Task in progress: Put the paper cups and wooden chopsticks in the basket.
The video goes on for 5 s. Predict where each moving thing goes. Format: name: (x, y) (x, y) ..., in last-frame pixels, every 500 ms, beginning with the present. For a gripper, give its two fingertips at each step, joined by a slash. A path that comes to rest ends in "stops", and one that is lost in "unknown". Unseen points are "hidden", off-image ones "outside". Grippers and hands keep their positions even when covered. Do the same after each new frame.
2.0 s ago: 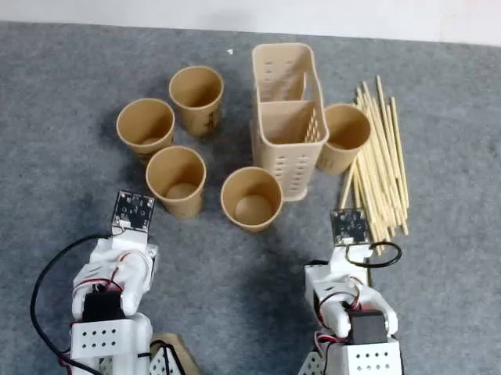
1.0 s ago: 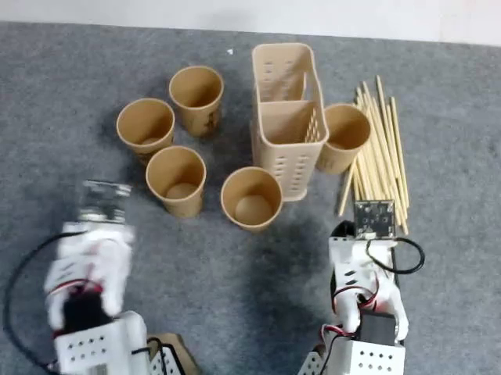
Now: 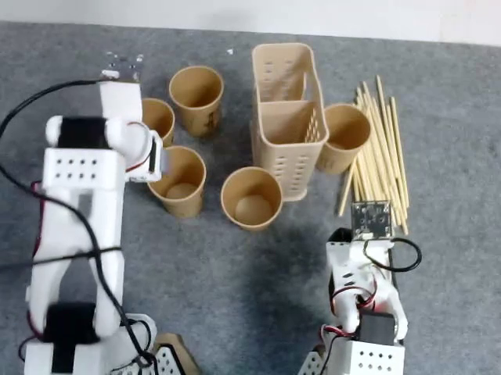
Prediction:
brown paper cup: (177, 181) (177, 181) (171, 165) (172, 134) (213, 62) (287, 65) (288, 79) (284, 77) (285, 77) (287, 69) (286, 72)
left gripper: (132, 170)/(163, 169) (146, 186)/(175, 185) (140, 166)/(157, 165) (138, 131)/(145, 131) (169, 56)/(177, 58) (249, 58)/(259, 61) (241, 69)/(269, 75) (158, 31)/(197, 33) (214, 78)/(254, 84) (235, 69)/(268, 74) (183, 92)/(214, 94)
right gripper: (359, 245)/(366, 245) (359, 245)/(366, 245) (357, 244)/(364, 244) (355, 244)/(362, 243) (354, 244)/(361, 243) (347, 244)/(354, 242) stops

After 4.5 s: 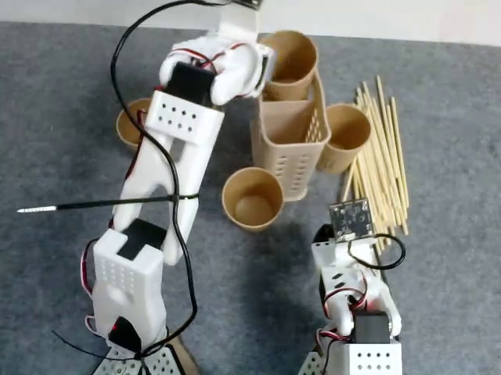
brown paper cup: (147, 132) (147, 132) (147, 132) (147, 132) (145, 120) (170, 96) (238, 83) (299, 68) (288, 62) (287, 68) (287, 68)
left gripper: (235, 69)/(268, 74) (183, 92)/(214, 94) (131, 115)/(159, 113) (107, 130)/(132, 128) (118, 126)/(133, 125) (139, 97)/(147, 97) (206, 80)/(214, 82) (260, 63)/(282, 70) (226, 63)/(259, 69) (215, 88)/(249, 96) (214, 145)/(243, 156)

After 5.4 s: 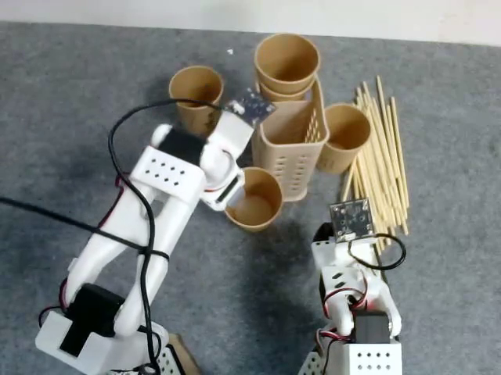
brown paper cup: (251, 199) (226, 148) (201, 96) (251, 63) (287, 66) (294, 60) (290, 61) stops
brown paper cup: (197, 100) (197, 100) (197, 100) (197, 100) hidden hidden (197, 100) (197, 100) (197, 100) (196, 99) (203, 80)
left gripper: (213, 190)/(239, 204) (186, 138)/(205, 148) (160, 87)/(172, 92) (213, 53)/(221, 56) (255, 58)/(263, 62) (259, 41)/(290, 46) (211, 18)/(249, 23) (172, 55)/(203, 58) (168, 96)/(191, 98) (172, 106)/(188, 108) (177, 83)/(183, 84)

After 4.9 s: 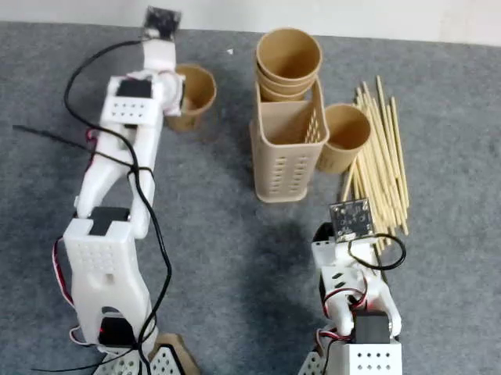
brown paper cup: (284, 77) (284, 77) (284, 77) (284, 77) (284, 77) (289, 78) (289, 78) (282, 80) (276, 89) (273, 103) (271, 117)
brown paper cup: (287, 68) (287, 68) (287, 68) (287, 68) (287, 68) (291, 69) (292, 70) (284, 71) (277, 81) (275, 95) (273, 109)
brown paper cup: (288, 63) (288, 63) (288, 63) (288, 63) (288, 63) (293, 63) (293, 63) (285, 65) (279, 74) (277, 88) (276, 102)
brown paper cup: (189, 97) (260, 14) (293, 44) (305, 47) (290, 57) (294, 57) (295, 58) (286, 59) (280, 68) (278, 82) (277, 96)
brown paper cup: (342, 138) (342, 138) (342, 138) (342, 138) (342, 138) (342, 138) (342, 138) (342, 138) (343, 142) (344, 149) (344, 155)
beige perforated plastic basket: (287, 123) (287, 123) (287, 123) (287, 123) (287, 123) (290, 124) (290, 124) (285, 126) (275, 135) (263, 150) (250, 164)
left gripper: (167, 102)/(173, 102) (218, 11)/(225, 12) (258, 39)/(266, 41) (258, 20)/(296, 23) (241, 64)/(276, 72) (241, 108)/(269, 117) (246, 112)/(272, 122) (252, 126)/(271, 134) (247, 146)/(259, 152) (236, 154)/(246, 159) (225, 162)/(232, 166)

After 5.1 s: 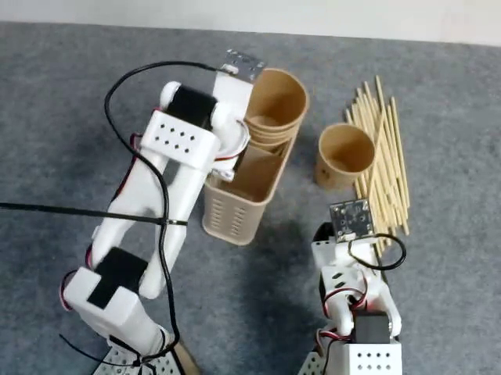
brown paper cup: (268, 123) (264, 125) (264, 124) (253, 123) (253, 123) (253, 123) (253, 123) (251, 123) (259, 124) (266, 127) (277, 128)
brown paper cup: (270, 116) (266, 118) (266, 117) (254, 116) (254, 116) (254, 116) (254, 116) (252, 116) (261, 117) (267, 119) (277, 120)
brown paper cup: (272, 109) (268, 112) (268, 111) (254, 111) (254, 111) (254, 111) (254, 111) (253, 111) (262, 112) (268, 114) (278, 114)
brown paper cup: (274, 103) (269, 105) (270, 105) (255, 105) (255, 105) (255, 105) (255, 105) (254, 106) (264, 107) (269, 108) (278, 109)
beige perforated plastic basket: (248, 168) (247, 170) (248, 170) (240, 168) (240, 168) (240, 168) (240, 168) (239, 168) (247, 169) (265, 172) (285, 174)
left gripper: (222, 167)/(229, 170) (220, 169)/(233, 171) (212, 148)/(245, 149) (171, 113)/(209, 109) (125, 131)/(160, 124) (80, 149)/(112, 140) (84, 205)/(110, 196) (90, 224)/(113, 216) (91, 227)/(114, 219) (94, 227)/(117, 220) (96, 228)/(120, 221)
right gripper: (347, 244)/(354, 242) (347, 244)/(354, 242) (347, 244)/(354, 242) (344, 240)/(354, 238) (329, 224)/(355, 217) (314, 208)/(356, 196) (270, 157)/(320, 150) (245, 167)/(287, 161) (259, 179)/(287, 173) (287, 173)/(306, 168) (311, 166)/(326, 161)

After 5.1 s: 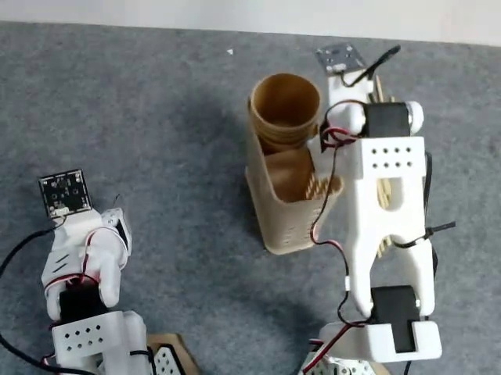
brown paper cup: (282, 127) (273, 137) (300, 134) (289, 136) (281, 138) stops
brown paper cup: (283, 120) (274, 130) (302, 127) (291, 130) (282, 131) stops
brown paper cup: (283, 114) (275, 125) (304, 122) (292, 124) (283, 126) stops
brown paper cup: (284, 109) (276, 120) (305, 116) (293, 119) (283, 120) stops
brown paper cup: hidden hidden (344, 155) (344, 155) (344, 155) (358, 132) (371, 108) (323, 114) (302, 120) (295, 123) (290, 125)
beige perforated plastic basket: (289, 173) (277, 180) (297, 178) (291, 180) (286, 181) stops
right gripper: (315, 166)/(330, 161) (292, 193)/(312, 188) (326, 152)/(362, 148) (339, 153)/(367, 152) (351, 156)/(371, 156) (379, 134)/(394, 134) (407, 112)/(417, 112) (357, 113)/(367, 111) (334, 117)/(343, 115) (323, 118)/(336, 114) (312, 117)/(330, 112)

